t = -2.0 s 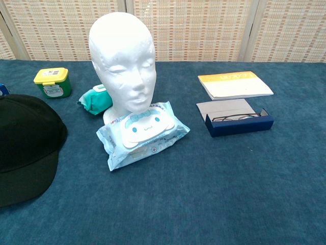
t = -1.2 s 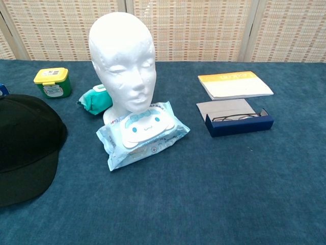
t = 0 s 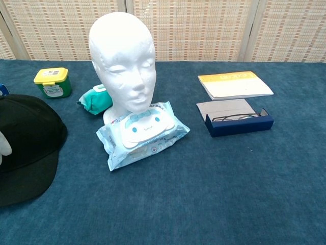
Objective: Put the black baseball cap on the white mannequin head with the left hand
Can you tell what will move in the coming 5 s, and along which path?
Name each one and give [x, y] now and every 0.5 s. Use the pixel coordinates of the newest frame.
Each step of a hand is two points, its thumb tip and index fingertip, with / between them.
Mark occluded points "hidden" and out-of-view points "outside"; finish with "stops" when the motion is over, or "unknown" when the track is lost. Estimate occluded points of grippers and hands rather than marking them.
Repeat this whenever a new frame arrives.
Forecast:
black baseball cap: [14, 147] [13, 126] [12, 118] [12, 117] [12, 117] [12, 117] [12, 117] [12, 117] [11, 113] [10, 100] [9, 91]
left robot hand: [0, 191]/[8, 153] [0, 170]/[4, 127] outside outside [0, 171]/[2, 140] [0, 167]/[1, 144] [0, 161]/[1, 146] [0, 156]/[0, 147] outside outside outside

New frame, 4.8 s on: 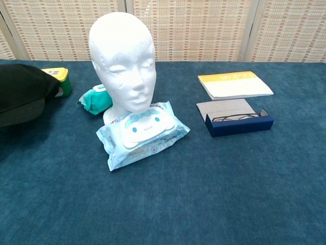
black baseball cap: [10, 94] [9, 87] [9, 86] [9, 84] [9, 81] [11, 68] [18, 40] [30, 15] [51, 4] [81, 1] [108, 4]

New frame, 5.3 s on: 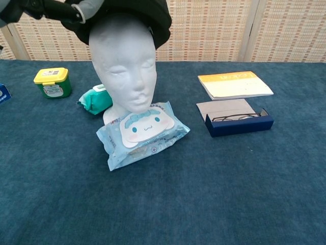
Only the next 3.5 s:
black baseball cap: [117, 11] [121, 32] [121, 42] stops
left robot hand: [102, 0]/[97, 0] [100, 48]/[96, 40] [97, 76]/[93, 65] [97, 93]/[112, 4] [74, 114]/[91, 29] [7, 127]/[20, 50] outside outside

